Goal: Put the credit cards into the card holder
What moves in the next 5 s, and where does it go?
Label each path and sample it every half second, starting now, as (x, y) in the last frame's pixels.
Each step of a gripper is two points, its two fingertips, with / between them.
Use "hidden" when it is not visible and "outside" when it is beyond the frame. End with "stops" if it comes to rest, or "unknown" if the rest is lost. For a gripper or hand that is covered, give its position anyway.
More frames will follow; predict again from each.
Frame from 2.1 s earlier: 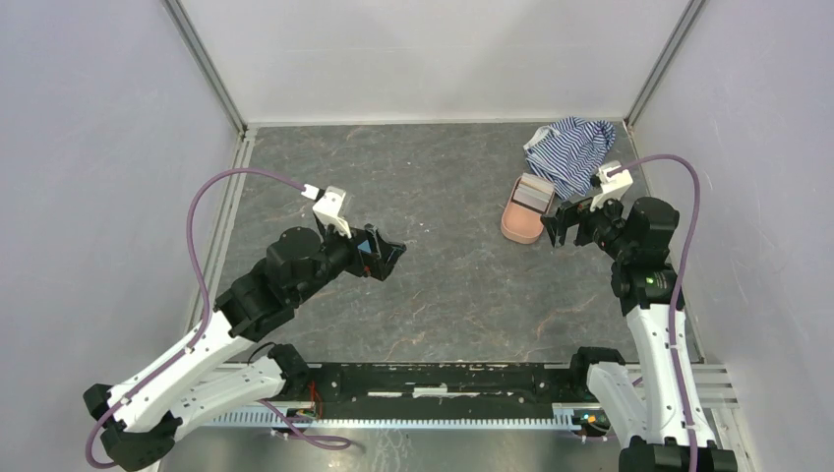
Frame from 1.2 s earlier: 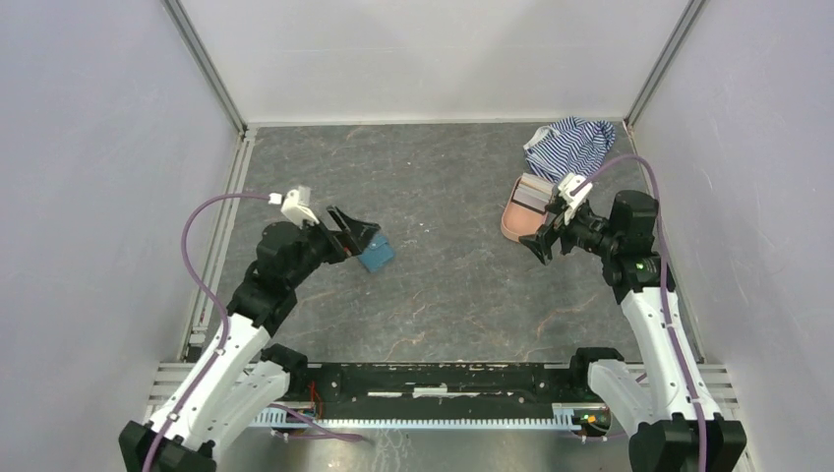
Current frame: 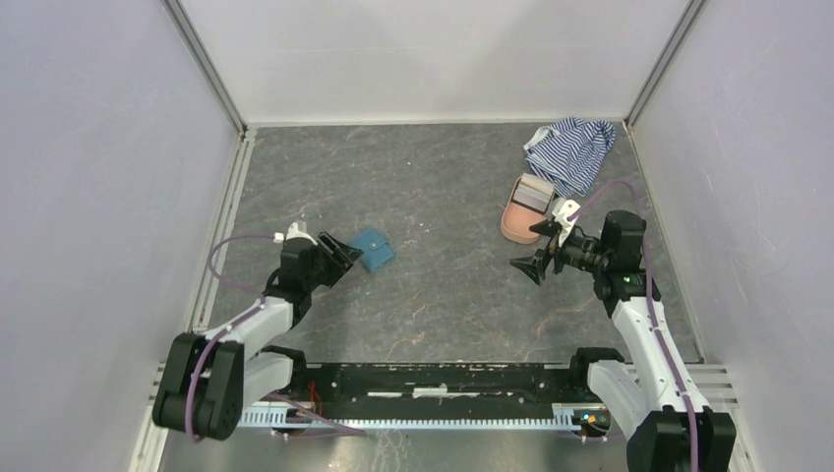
blue card holder: (373, 249) (376, 248) (380, 246) (391, 247) (434, 254) (470, 261) stops
robot's left gripper: (348, 264)/(360, 252) (354, 261)/(363, 251) (360, 256)/(363, 253) (374, 244)/(374, 244) (428, 264)/(428, 264) (454, 263)/(454, 263) stops
robot's right gripper: (511, 259)/(529, 228) (511, 258)/(529, 227) (512, 257)/(530, 227) (509, 263)/(525, 231) (483, 273)/(489, 243) (473, 269)/(481, 246) (467, 271)/(474, 252) (469, 268)/(475, 255) (473, 259)/(473, 259) (475, 251)/(476, 250) (466, 266)/(471, 251)

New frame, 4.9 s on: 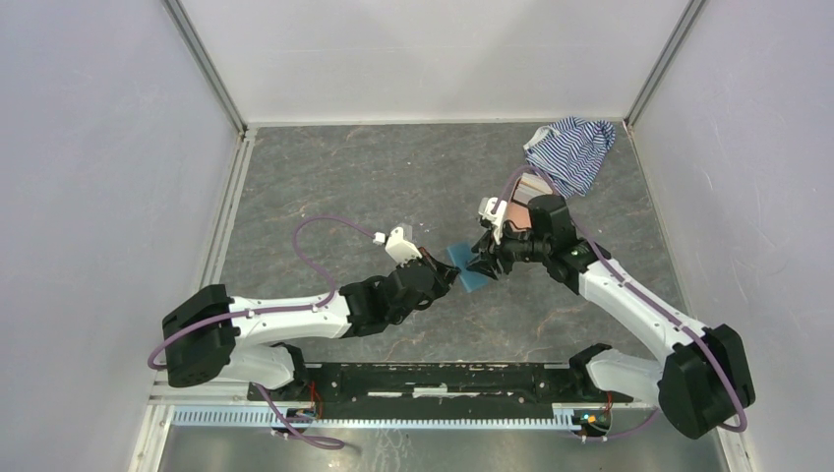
blue card holder: (469, 266) (464, 267) (461, 268) (460, 267) (456, 264) (457, 264) (463, 266) (467, 267) (469, 274) (472, 282) (472, 283)
robot's left gripper: (457, 268)/(457, 268) (457, 268)/(457, 268) (456, 269)/(456, 269) (450, 269)/(450, 269) (440, 269)/(440, 269) (443, 266)/(443, 266) (451, 269)/(451, 269) (452, 268)/(452, 268) (433, 268)/(450, 263) (435, 290)/(459, 284) (454, 279)/(485, 273)
robot's right gripper: (466, 265)/(472, 250) (468, 263)/(471, 256) (468, 263)/(468, 263) (486, 247)/(486, 247) (486, 253)/(489, 248) (476, 267)/(486, 246) (480, 254)/(487, 243) (482, 251)/(482, 251) (484, 255)/(484, 255) (489, 263)/(489, 263) (488, 264)/(488, 264)

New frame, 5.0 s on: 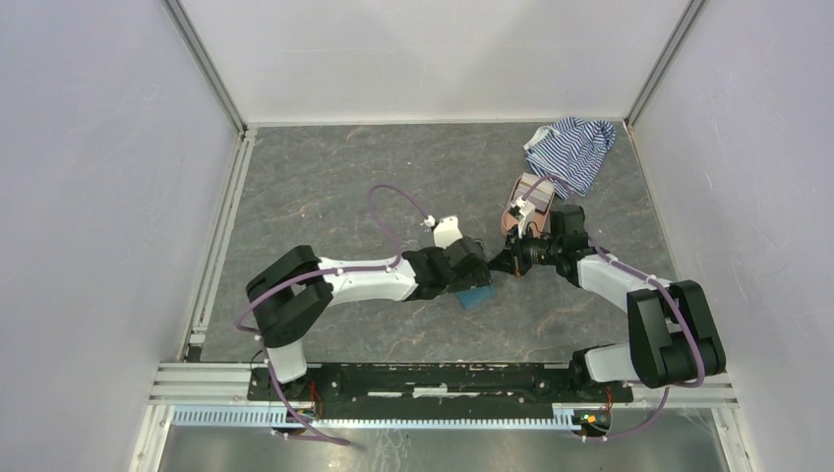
blue card holder: (472, 283) (468, 281) (463, 281) (464, 280) (462, 280) (460, 279) (454, 280) (457, 281) (462, 283) stops
robot's left gripper: (453, 280)/(485, 274) (448, 280)/(479, 274) (444, 282)/(466, 278) (441, 282)/(462, 278) (444, 282)/(461, 279) (435, 281)/(441, 280) (422, 284)/(423, 284) (426, 284)/(426, 284) (438, 282)/(438, 282) stops
robot's right gripper: (488, 264)/(488, 264) (484, 260)/(484, 260) (485, 261)/(485, 261) (487, 262)/(487, 262) (487, 263)/(487, 263) (488, 265)/(488, 265) (490, 268)/(491, 267) (493, 269)/(497, 265) (491, 252)/(493, 249) (477, 278)/(480, 274) (477, 287)/(482, 281)

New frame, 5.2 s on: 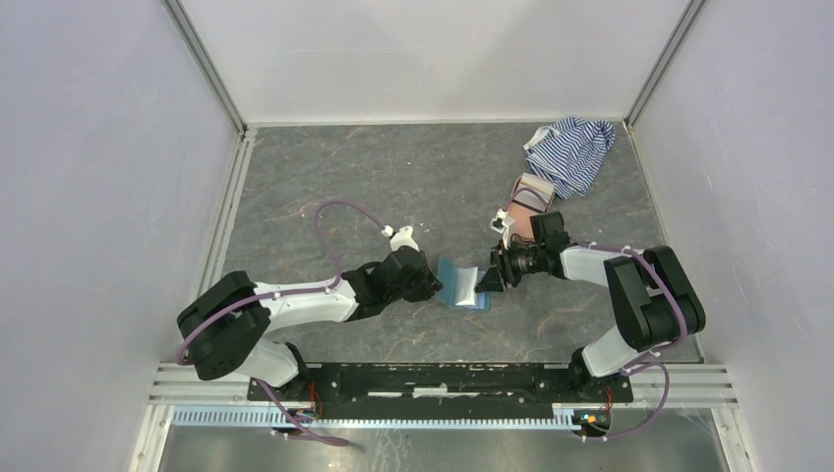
robot's left gripper: (440, 285)/(440, 285) (418, 292)/(433, 289) (413, 286)/(422, 286) (461, 259)/(467, 259) (471, 281)/(478, 282) (459, 288)/(466, 289) (443, 290)/(453, 291) (447, 286)/(461, 288) (447, 285)/(462, 288) (450, 285)/(455, 285) (455, 291)/(460, 290)
robot's right gripper: (475, 289)/(481, 283) (476, 288)/(481, 283) (477, 286)/(481, 282) (475, 285)/(479, 280) (470, 280)/(472, 276) (472, 281)/(474, 278) (472, 283)/(475, 280) (468, 283)/(469, 281) (462, 281)/(464, 279) (460, 278)/(461, 276) (466, 278)/(471, 274)

